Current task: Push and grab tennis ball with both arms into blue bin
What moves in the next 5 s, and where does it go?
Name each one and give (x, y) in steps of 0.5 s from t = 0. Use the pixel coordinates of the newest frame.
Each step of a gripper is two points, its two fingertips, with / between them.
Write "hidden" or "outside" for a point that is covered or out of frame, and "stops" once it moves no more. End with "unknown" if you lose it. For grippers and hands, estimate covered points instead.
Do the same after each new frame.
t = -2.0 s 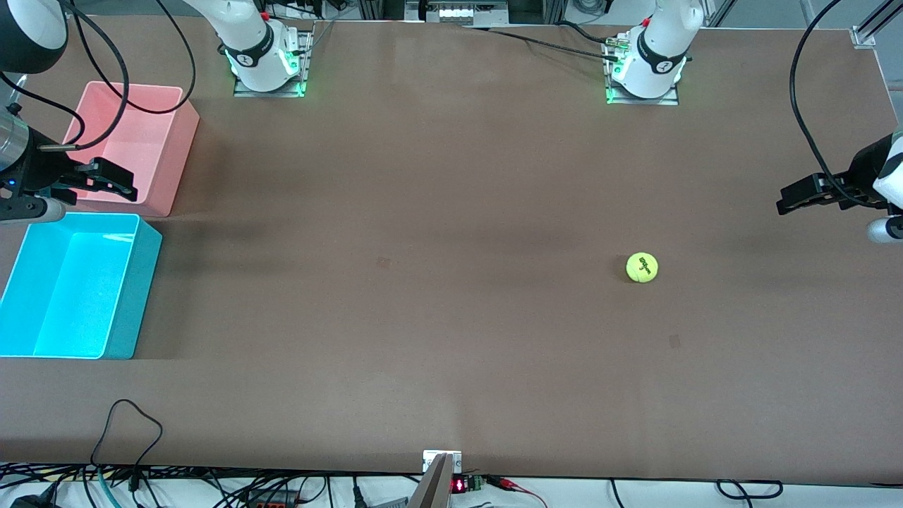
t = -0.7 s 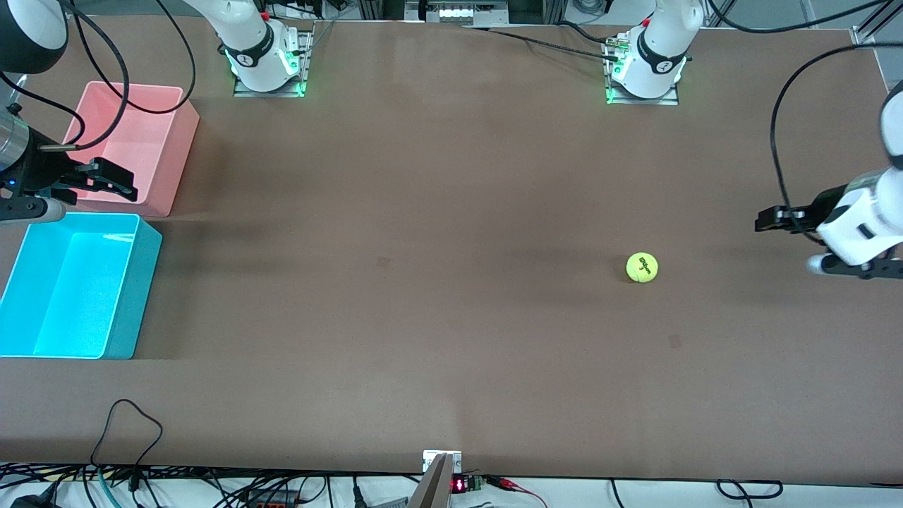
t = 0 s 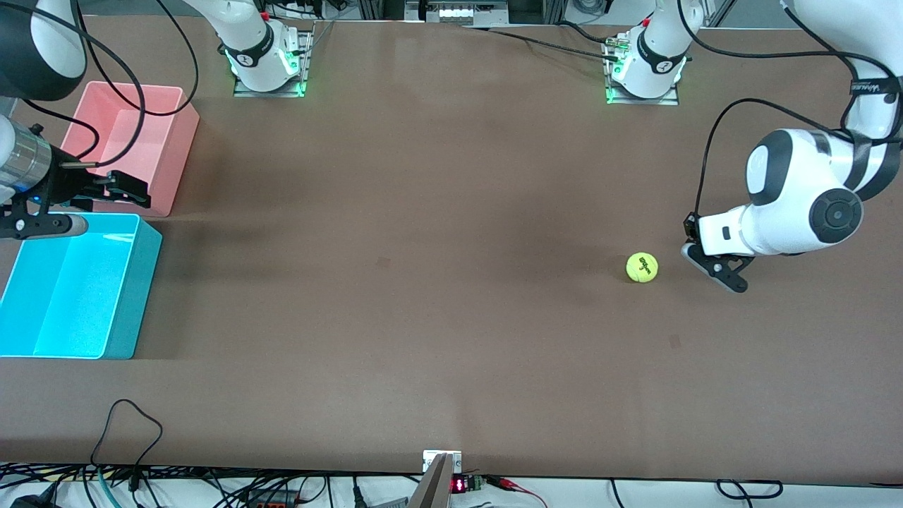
yellow-green tennis ball: (642, 267) (642, 267) (642, 267) (642, 267) (612, 258) (520, 231) (427, 204) (349, 187) (292, 180) (281, 182) (282, 184)
robot's left gripper: (690, 241)/(690, 242) (691, 265)/(691, 265) (701, 270)/(701, 270) (707, 274)/(707, 275) (631, 276)/(631, 277) (660, 286)/(660, 286) (727, 295)/(727, 296) (735, 285)/(736, 285) (743, 277)/(745, 279) (741, 271)/(761, 286) (737, 264)/(784, 285)
robot's right gripper: (94, 207)/(147, 203) (105, 214)/(156, 207) (114, 214)/(164, 206) (125, 208)/(172, 200) (119, 209)/(165, 203) (133, 220)/(177, 214) (188, 221)/(227, 213) (230, 182)/(265, 175) (245, 181)/(279, 173) (251, 187)/(283, 179) (249, 190)/(282, 183)

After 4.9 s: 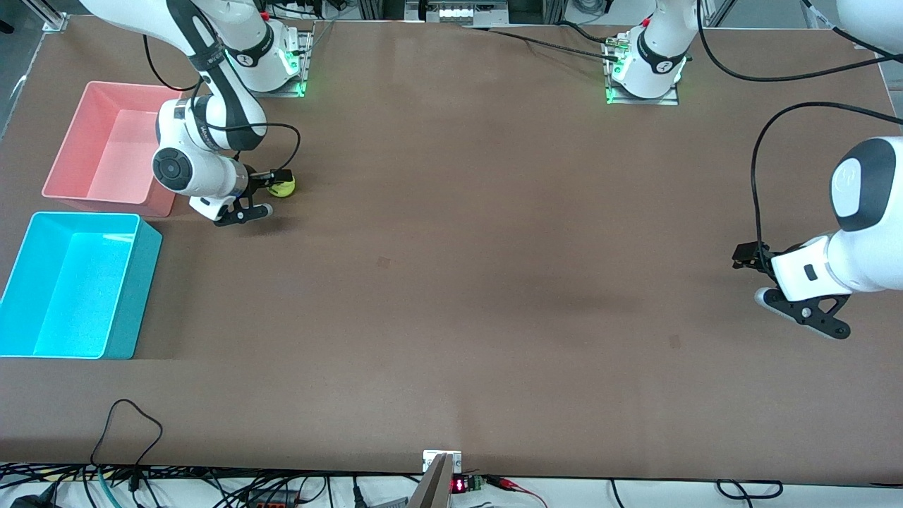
yellow-green tennis ball: (281, 183) (290, 187) (299, 190) (302, 193) (302, 194) (302, 195) (302, 195) (270, 222) (158, 244) (115, 243) (97, 243)
robot's left gripper: (738, 264)/(783, 286) (736, 251)/(788, 266) (755, 243)/(811, 256) (765, 259)/(825, 259) (802, 240)/(859, 234) (776, 203)/(830, 199) (771, 195)/(825, 193) (768, 195)/(822, 193) (765, 195)/(820, 193) (756, 187)/(811, 185) (744, 184)/(799, 185)
robot's right gripper: (250, 189)/(282, 182) (240, 196)/(275, 188) (250, 190)/(284, 181) (274, 196)/(307, 185) (284, 201)/(317, 189) (285, 198)/(317, 186) (291, 197)/(314, 189) (257, 227)/(282, 221) (145, 246)/(174, 244) (78, 238)/(108, 239) (90, 245)/(117, 246)

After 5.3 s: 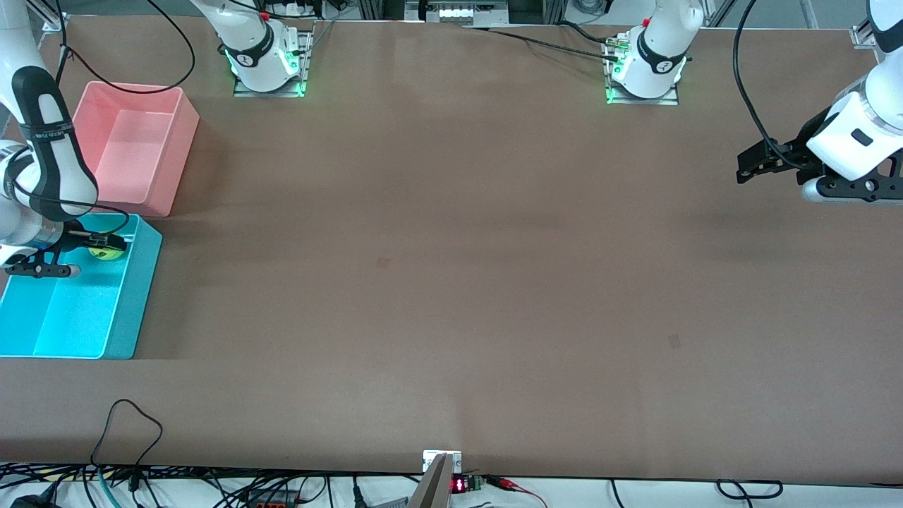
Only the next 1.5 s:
robot's right gripper: (96, 245)/(123, 247) (60, 252)/(102, 255) (34, 233)/(88, 230) (65, 191)/(120, 194)

